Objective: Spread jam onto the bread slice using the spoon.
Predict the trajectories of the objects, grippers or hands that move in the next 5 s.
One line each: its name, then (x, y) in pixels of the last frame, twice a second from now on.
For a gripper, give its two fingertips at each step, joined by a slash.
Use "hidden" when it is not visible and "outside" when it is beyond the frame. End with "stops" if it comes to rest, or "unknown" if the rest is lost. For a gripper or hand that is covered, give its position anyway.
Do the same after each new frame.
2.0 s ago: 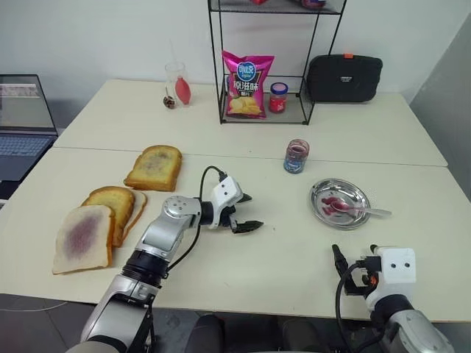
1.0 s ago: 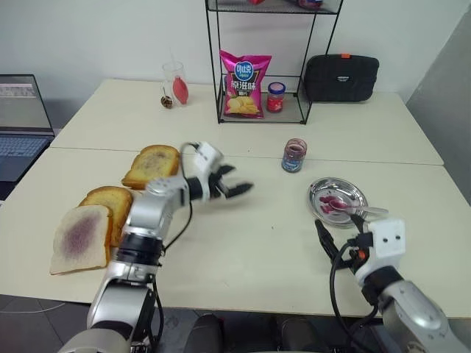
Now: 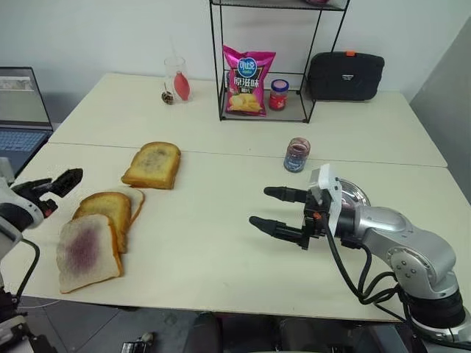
white bread slice with purple stain: (88, 253) (80, 262) (82, 256) (84, 249) (86, 222) (139, 157) (232, 192) (274, 207) (270, 205) stops
clear plastic spoon: hidden (353, 207) hidden hidden hidden (361, 210) (359, 207) (363, 209) (356, 204) stops
left gripper: (82, 171)/(77, 178) (60, 234)/(54, 245) (70, 262)/(64, 269) (77, 254)/(73, 260) (79, 224)/(76, 229) (130, 160)/(127, 165) (229, 190)/(226, 193) (271, 201)/(265, 198) (252, 199)/(241, 182) (275, 210)/(278, 177) (281, 215)/(284, 182)
right gripper: (249, 219)/(264, 190) (251, 228)/(263, 198) (252, 234)/(262, 202) (252, 239)/(260, 204) (251, 238)/(260, 202) (259, 232)/(273, 201) (297, 226)/(323, 208) (325, 227)/(359, 219) (365, 240)/(403, 247) (397, 206)/(400, 216) (385, 194)/(387, 208)

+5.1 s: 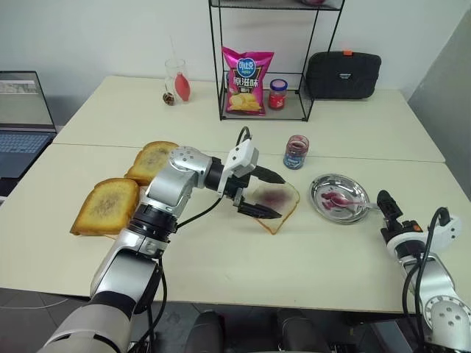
clear plastic spoon: (356, 204) (356, 204) (357, 203) (362, 184) (360, 120) (329, 115) (316, 115) (312, 131) (306, 139) (307, 138) (308, 135)
left gripper: (282, 216)/(286, 182) (284, 220)/(287, 185) (279, 221)/(281, 187) (281, 209)/(278, 178) (280, 178)/(265, 155) (275, 171)/(257, 150) (272, 171)/(253, 149) stops
right gripper: (382, 192)/(385, 207) (375, 179)/(379, 202) (382, 196)/(382, 204) (387, 172)/(387, 180) (384, 97)/(383, 107) (341, 99)/(342, 104) (327, 99)/(327, 104) (316, 110)/(319, 122) (311, 124)/(313, 130) (317, 119)/(318, 127) (320, 116)/(321, 125)

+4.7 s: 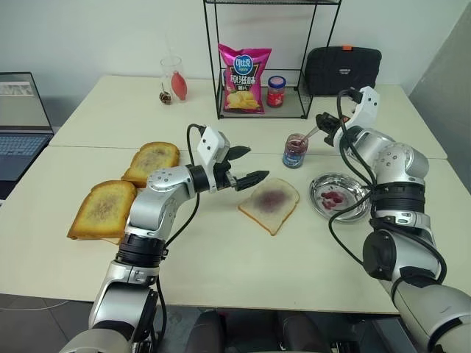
clear plastic spoon: (308, 136) (308, 134) (314, 128) (314, 121) (286, 160) (276, 175) (276, 180) (277, 185) (279, 189) stops
left gripper: (269, 172)/(251, 149) (271, 173)/(254, 150) (272, 174)/(255, 151) (258, 184)/(245, 158) (239, 211)/(229, 182) (235, 216)/(226, 187) (237, 217)/(228, 187) (239, 217)/(230, 187) (241, 218)/(233, 188) stops
right gripper: (319, 117)/(319, 126) (321, 115)/(322, 124) (333, 111)/(333, 119) (336, 100)/(336, 110) (291, 138)/(294, 149) (271, 155)/(277, 165) (275, 160)/(280, 169) (282, 164)/(286, 173) (289, 167)/(292, 176) (292, 168)/(295, 177) (294, 166)/(296, 175)

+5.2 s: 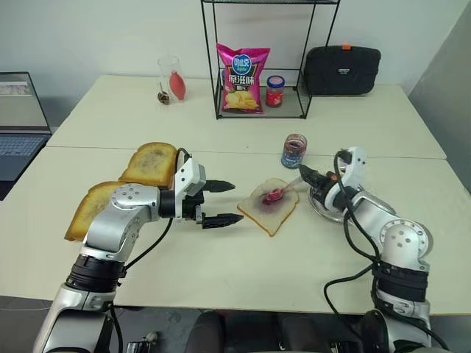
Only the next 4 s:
clear plastic spoon: (286, 188) (335, 194) (384, 200) (376, 196) (367, 199) (370, 204) (364, 202) (362, 202) (360, 202)
left gripper: (244, 216)/(235, 187) (271, 214)/(269, 182) (297, 212)/(302, 177) (302, 213)/(307, 179) (295, 204)/(295, 172) (295, 204)/(294, 173) (295, 204)/(294, 172) (291, 200)/(288, 170) (288, 196)/(283, 167)
right gripper: (300, 166)/(302, 176) (356, 174)/(357, 185) (412, 182)/(411, 194) (403, 179)/(403, 192) (389, 183)/(389, 194) (383, 180)/(387, 202) (369, 176)/(379, 201) (370, 178)/(381, 201) (372, 183)/(384, 201)

